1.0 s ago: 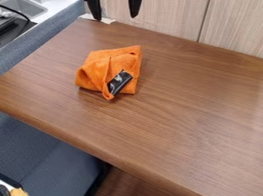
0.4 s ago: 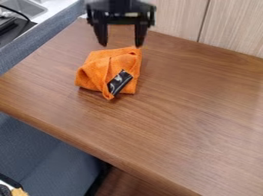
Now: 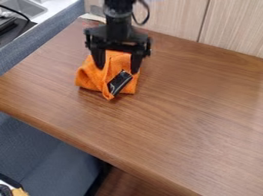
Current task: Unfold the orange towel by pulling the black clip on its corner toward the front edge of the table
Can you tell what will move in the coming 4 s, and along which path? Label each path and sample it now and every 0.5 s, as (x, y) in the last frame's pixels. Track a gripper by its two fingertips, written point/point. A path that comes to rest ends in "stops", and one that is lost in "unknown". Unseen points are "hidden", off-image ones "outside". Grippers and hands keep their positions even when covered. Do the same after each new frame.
orange towel: (111, 71) (110, 73) (109, 73) (111, 72) (122, 71) (130, 84) (138, 97) (141, 104) (142, 106)
black robot gripper: (100, 69)/(134, 74) (98, 83)/(127, 89) (102, 90)/(121, 94) (115, 87)/(120, 87) (137, 81)/(142, 82) (149, 114)/(154, 116) (153, 142)/(160, 146) (144, 136)/(175, 150) (148, 119)/(188, 136)

